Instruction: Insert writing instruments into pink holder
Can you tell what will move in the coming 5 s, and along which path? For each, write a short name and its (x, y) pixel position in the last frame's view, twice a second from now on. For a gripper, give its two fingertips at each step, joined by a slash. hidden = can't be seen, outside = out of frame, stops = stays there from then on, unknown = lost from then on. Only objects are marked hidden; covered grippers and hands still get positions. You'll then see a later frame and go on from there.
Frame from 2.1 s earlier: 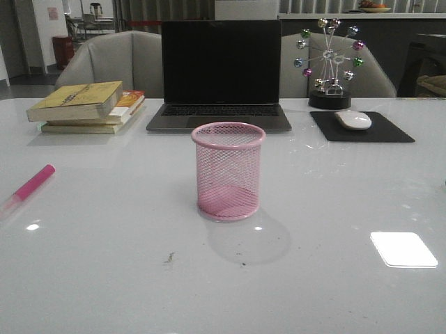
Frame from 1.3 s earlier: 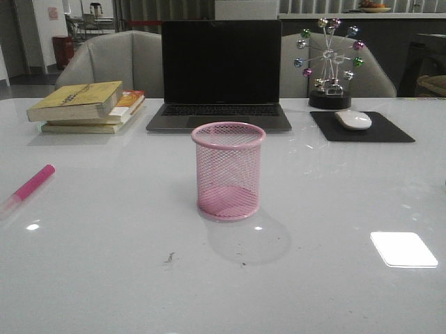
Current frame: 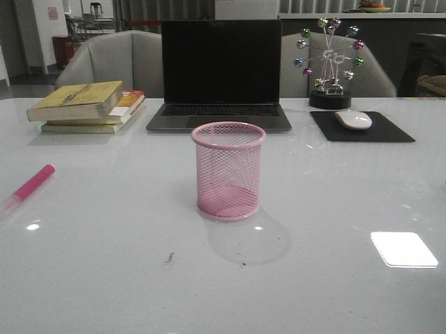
green marker pen: hidden hidden hidden hidden hidden (407, 100) (277, 71) (230, 126) (227, 141) (225, 156) (224, 159)
robot's left gripper: outside outside outside outside outside outside outside outside outside outside outside/(29, 151)
robot's right gripper: outside outside outside outside outside (405, 87)/(428, 87) (257, 15)/(279, 14) (215, 99)/(238, 94) (236, 38)/(272, 34) outside outside

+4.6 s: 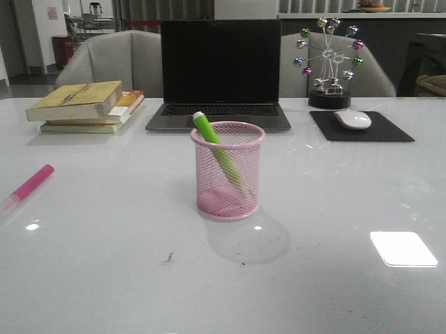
pink marker pen: (26, 190) (26, 190) (26, 190) (52, 157) (93, 103) (134, 49) (207, 82) (231, 154) (231, 159) stops
robot's left gripper: outside outside/(38, 156) (21, 179)/(55, 181) (31, 187)/(54, 189) (49, 119)/(62, 119) (117, 2)/outside (241, 29)/(257, 28) (253, 87)/(287, 87) outside outside outside

